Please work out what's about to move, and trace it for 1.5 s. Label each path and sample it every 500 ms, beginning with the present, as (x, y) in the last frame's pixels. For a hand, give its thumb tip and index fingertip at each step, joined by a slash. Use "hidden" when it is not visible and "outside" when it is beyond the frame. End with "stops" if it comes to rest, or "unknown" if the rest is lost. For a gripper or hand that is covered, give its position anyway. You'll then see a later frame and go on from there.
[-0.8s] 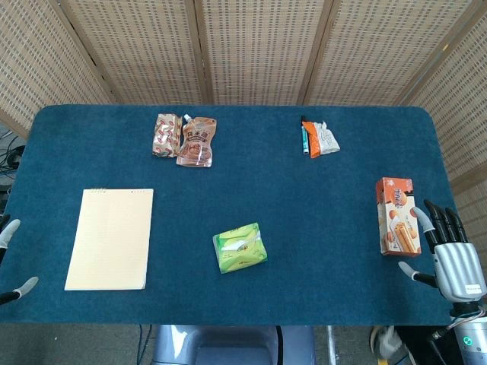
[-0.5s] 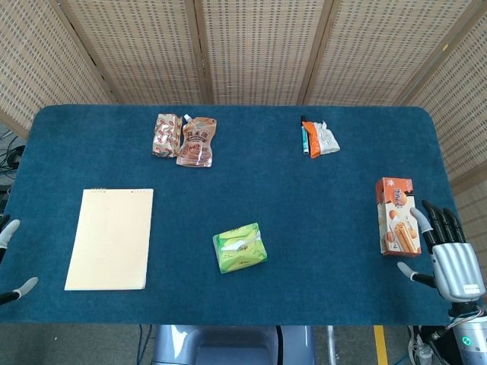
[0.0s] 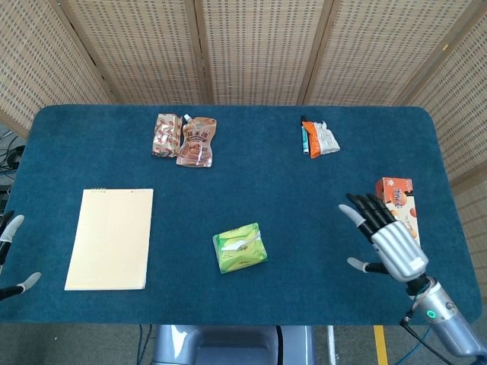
right robot hand: (349, 260)/(340, 206) (279, 265)/(255, 227) (250, 249)/(238, 231) (242, 239)/(237, 230)

